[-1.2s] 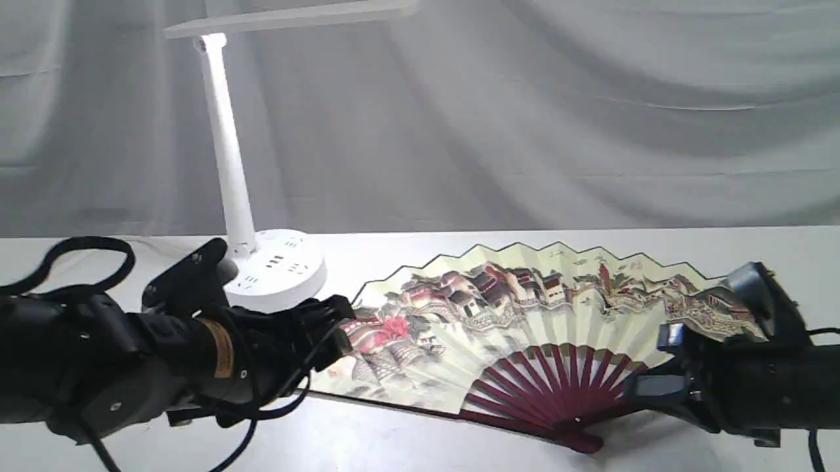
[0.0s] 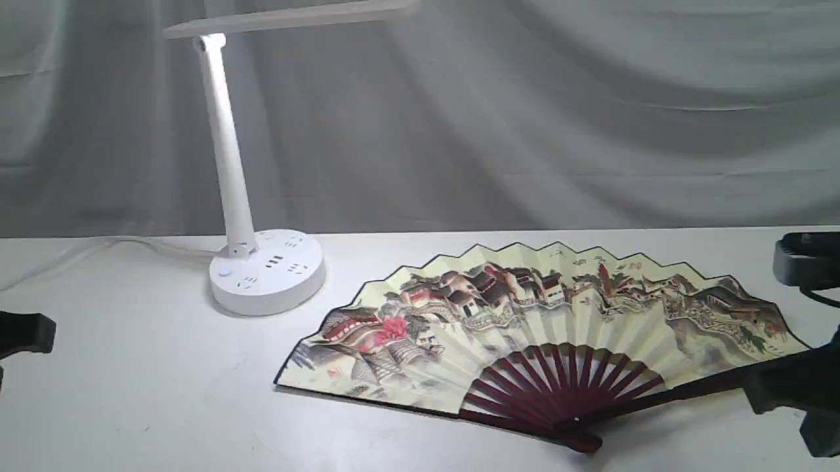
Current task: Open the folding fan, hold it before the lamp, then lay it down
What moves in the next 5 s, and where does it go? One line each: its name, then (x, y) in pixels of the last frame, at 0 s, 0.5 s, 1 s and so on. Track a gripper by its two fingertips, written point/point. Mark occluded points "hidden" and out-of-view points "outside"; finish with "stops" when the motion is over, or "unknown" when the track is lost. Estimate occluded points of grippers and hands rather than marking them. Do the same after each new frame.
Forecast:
robot's left gripper: (1, 382)/(1, 382) outside outside outside outside outside outside outside outside outside outside
robot's right gripper: (814, 444)/(814, 444) (819, 445)/(819, 445) (824, 428)/(824, 428) outside outside outside outside outside outside outside outside

